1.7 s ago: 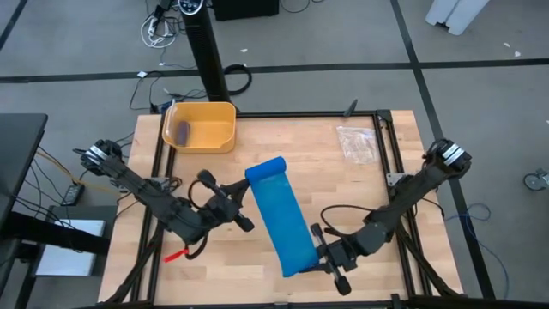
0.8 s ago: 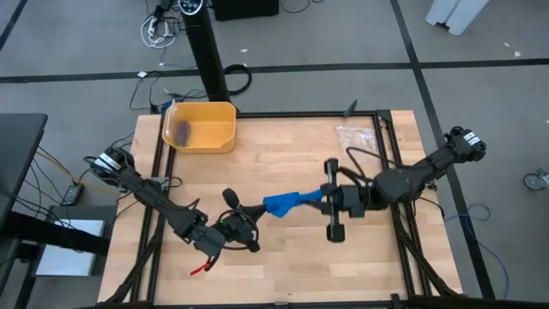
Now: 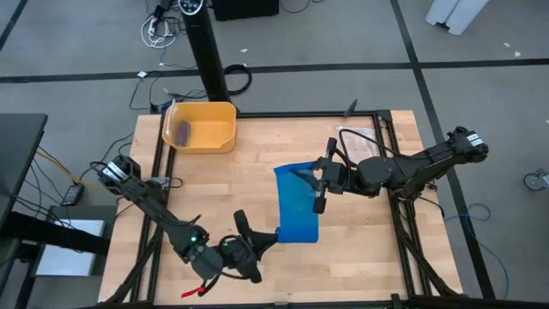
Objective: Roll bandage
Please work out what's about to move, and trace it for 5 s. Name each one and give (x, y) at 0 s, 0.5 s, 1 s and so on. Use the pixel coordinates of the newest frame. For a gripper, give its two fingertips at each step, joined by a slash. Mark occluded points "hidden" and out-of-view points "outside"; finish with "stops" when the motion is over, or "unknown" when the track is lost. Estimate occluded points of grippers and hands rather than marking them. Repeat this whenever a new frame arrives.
blue elastic bandage: (297, 205) (296, 214) (295, 217) (298, 206) (302, 203) (302, 197) (303, 192) (302, 196) (304, 205) (307, 207) (309, 222)
robot's left gripper: (280, 236)/(280, 237) (282, 238)/(282, 239) (276, 219)/(276, 219) (281, 210)/(281, 210) (283, 205)/(283, 205) (277, 193)/(277, 193) (277, 174)/(277, 174) (278, 182)/(278, 182) (289, 210)/(289, 210) (295, 221)/(295, 221) (294, 230)/(294, 230)
robot's right gripper: (290, 170)/(291, 165) (292, 178)/(295, 164) (320, 202)/(318, 191) (315, 213)/(312, 198) (302, 212)/(301, 209) (304, 224)/(304, 224) (312, 235)/(312, 235) (311, 229)/(311, 229) (300, 207)/(300, 207) (296, 199)/(297, 191) (296, 201)/(297, 190)

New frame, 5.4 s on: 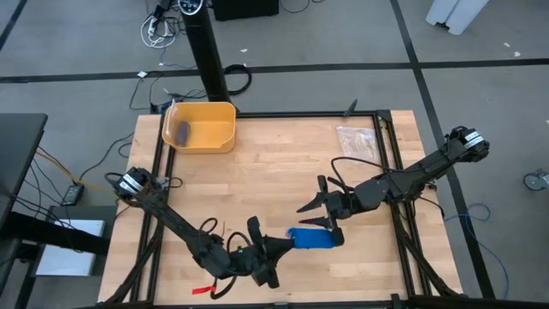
blue elastic bandage: (311, 238) (311, 234) (303, 221) (305, 220) (308, 218) (309, 217) (310, 219) (310, 211) stops
robot's left gripper: (296, 243)/(296, 243) (294, 238)/(294, 238) (285, 227)/(285, 227) (286, 227)/(286, 227) (290, 224)/(290, 224) (289, 229)/(289, 229) (290, 223)/(290, 223) (292, 216)/(292, 216) (293, 215)/(293, 215) (293, 216)/(293, 216) (290, 220)/(290, 220)
robot's right gripper: (299, 221)/(297, 212) (303, 226)/(302, 225) (324, 226)/(321, 213) (318, 227)/(314, 209) (309, 219)/(307, 207) (314, 201)/(314, 200) (315, 213)/(315, 213) (319, 220)/(318, 216) (321, 230)/(318, 219) (317, 224)/(315, 210) (309, 201)/(310, 196)

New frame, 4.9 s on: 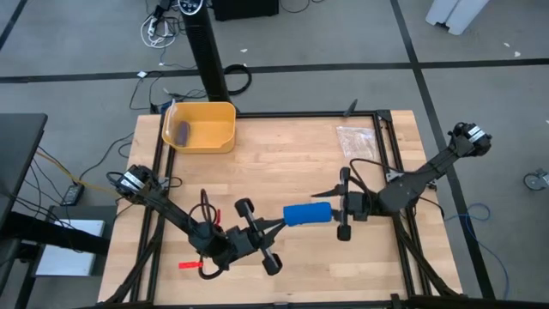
blue elastic bandage: (307, 214) (308, 211) (309, 207) (311, 204) (295, 201) (279, 197) (275, 201) stops
clear plastic zip bag: (357, 145) (357, 145) (357, 145) (357, 145) (357, 145) (357, 145) (357, 145) (357, 145) (356, 146) (349, 152) (335, 160)
robot's left gripper: (289, 219)/(289, 219) (296, 218)/(296, 218) (296, 215)/(296, 215) (294, 211)/(294, 211) (280, 206)/(280, 206) (270, 202)/(270, 203) (260, 200)/(264, 206) (261, 207)/(265, 213) (262, 209)/(267, 216) (265, 212)/(269, 219) (265, 214)/(269, 221)
robot's right gripper: (311, 206)/(311, 197) (307, 212)/(307, 211) (312, 221)/(312, 221) (318, 228)/(317, 224) (326, 239)/(324, 232) (325, 236)/(323, 230) (323, 232)/(322, 225) (328, 175)/(331, 170) (345, 139)/(348, 137) (328, 158)/(330, 157) (344, 151)/(349, 148)

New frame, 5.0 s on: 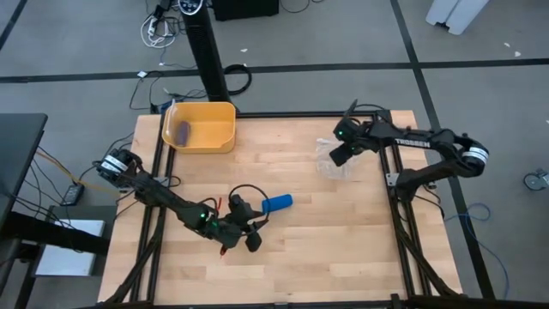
clear plastic zip bag: (335, 160) (335, 160) (332, 160) (330, 160) (330, 159) (330, 160) (327, 163) (324, 167) (323, 179) (322, 193) (322, 207)
robot's left gripper: (265, 214)/(269, 221) (266, 215)/(270, 222) (268, 215)/(271, 222) (270, 215)/(273, 222) (270, 217)/(273, 224) (271, 215)/(274, 222) (274, 204)/(274, 205) (280, 197)/(281, 200) (283, 182)/(287, 193) (288, 193)/(290, 205) (288, 195)/(290, 207)
robot's right gripper: (344, 151)/(349, 148) (346, 148)/(351, 145) (342, 147)/(344, 146) (349, 151)/(350, 150) (344, 153)/(350, 152) (339, 151)/(339, 151) (327, 148)/(327, 148) (341, 156)/(341, 156) (341, 176)/(341, 176) (341, 184)/(341, 184) (335, 187)/(334, 185)

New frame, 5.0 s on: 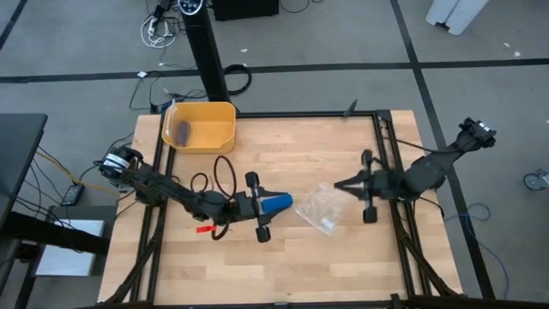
clear plastic zip bag: (322, 207) (322, 207) (322, 207) (319, 207) (319, 209) (319, 212) (318, 203) (316, 201) (311, 211) (306, 218) (300, 207)
robot's left gripper: (288, 195)/(290, 207) (288, 204)/(290, 216) (288, 205)/(289, 217) (288, 205)/(289, 216) (281, 208)/(284, 220) (280, 217)/(282, 230) (285, 221)/(288, 236) (288, 214)/(291, 222) (287, 213)/(287, 213) (289, 215)/(289, 215) (293, 200)/(293, 200)
robot's right gripper: (335, 187)/(334, 185) (336, 224)/(333, 217) (336, 231)/(333, 225) (326, 227)/(325, 226) (331, 217)/(331, 217) (338, 202)/(338, 202) (337, 190)/(337, 190) (336, 190)/(336, 190) (340, 181)/(341, 178) (319, 212)/(319, 210) (306, 205)/(306, 197)

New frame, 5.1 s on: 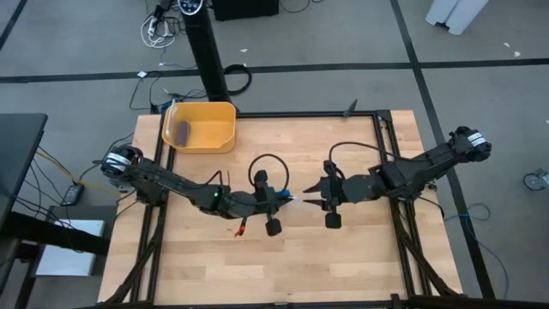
robot's left gripper: (293, 199)/(293, 199) (297, 193)/(297, 193) (297, 193)/(297, 193) (297, 193)/(297, 193) (297, 193)/(297, 193) (296, 194)/(296, 194) (295, 195)/(295, 195) (290, 192)/(290, 192) (274, 193)/(274, 193) (274, 194)/(274, 194) (277, 200)/(277, 200)
robot's right gripper: (304, 201)/(304, 194) (298, 196)/(297, 190) (295, 195)/(295, 192) (300, 195)/(300, 193) (314, 193)/(314, 191) (325, 195)/(325, 193) (333, 197)/(333, 195) (342, 200)/(341, 195) (333, 194)/(334, 185) (325, 197)/(325, 194) (316, 190)/(316, 190)

